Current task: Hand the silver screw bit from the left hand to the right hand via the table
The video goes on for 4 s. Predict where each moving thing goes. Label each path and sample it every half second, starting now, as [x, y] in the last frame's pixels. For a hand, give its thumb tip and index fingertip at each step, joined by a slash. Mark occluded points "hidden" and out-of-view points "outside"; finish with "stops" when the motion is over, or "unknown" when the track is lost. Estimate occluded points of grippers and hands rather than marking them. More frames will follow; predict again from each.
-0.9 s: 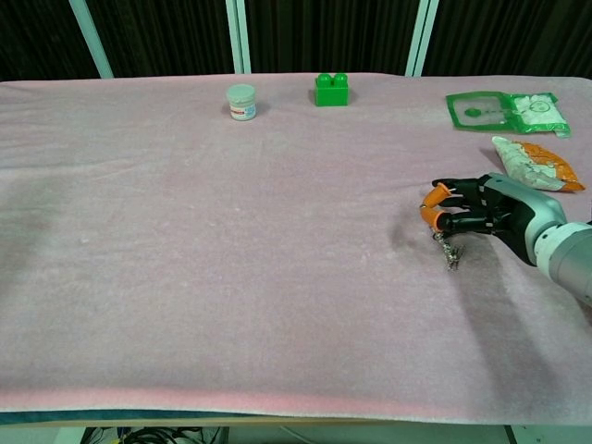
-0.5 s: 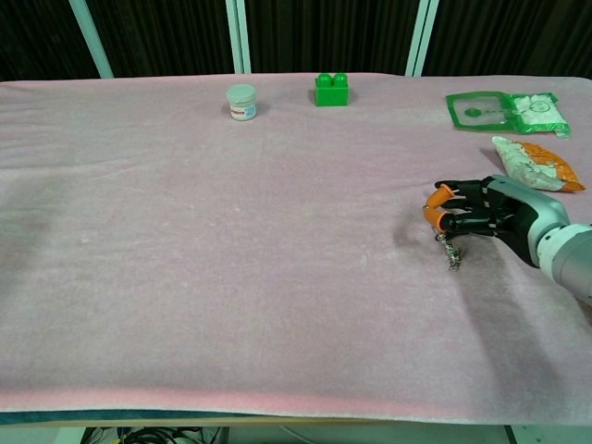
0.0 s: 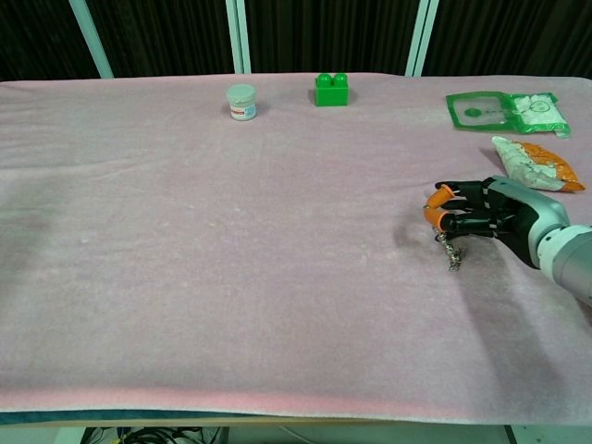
silver screw bit: [443, 239] [440, 217] [422, 199] [360, 175] [300, 179] [307, 209] [312, 227] stops
right robot hand: [425, 210]/[427, 205] [423, 189]/[425, 184] [401, 172]/[403, 167] [331, 150]/[334, 145] [267, 162]/[269, 158] [275, 196]/[277, 191] [280, 220]/[276, 198] [305, 197]/[301, 141] [486, 127]/[472, 29]

